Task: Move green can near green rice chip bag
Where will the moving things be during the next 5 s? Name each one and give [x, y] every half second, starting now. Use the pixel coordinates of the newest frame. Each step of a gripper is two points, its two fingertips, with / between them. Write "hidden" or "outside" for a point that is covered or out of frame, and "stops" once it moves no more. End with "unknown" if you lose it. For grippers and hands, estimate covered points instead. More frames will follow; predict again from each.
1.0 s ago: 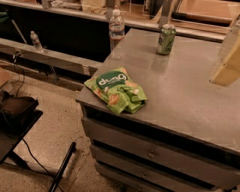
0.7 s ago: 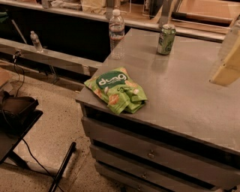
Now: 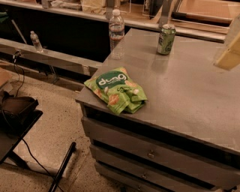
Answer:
robot gripper with yellow fingers: [215, 64]/[238, 20] [214, 48]/[238, 13] [200, 40]/[233, 13] [184, 38]/[223, 16] [174, 38]/[210, 20] [168, 37]/[201, 23] [160, 37]/[191, 24] [157, 36]/[181, 26] [159, 36]/[172, 30] [161, 36]/[173, 30] [162, 36]/[174, 29]

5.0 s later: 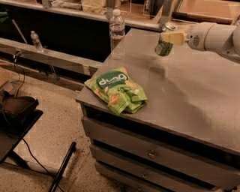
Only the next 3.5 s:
green soda can: [166, 39] [153, 37] [143, 47] [137, 57] [137, 59] [137, 63] stops
robot gripper with yellow fingers: [162, 36]/[174, 29] [149, 34]/[162, 25] [139, 44]/[151, 33] [133, 54]/[144, 42] [132, 57]/[143, 44] [130, 62]/[145, 44] [136, 60]/[155, 32] [143, 56]/[164, 21]

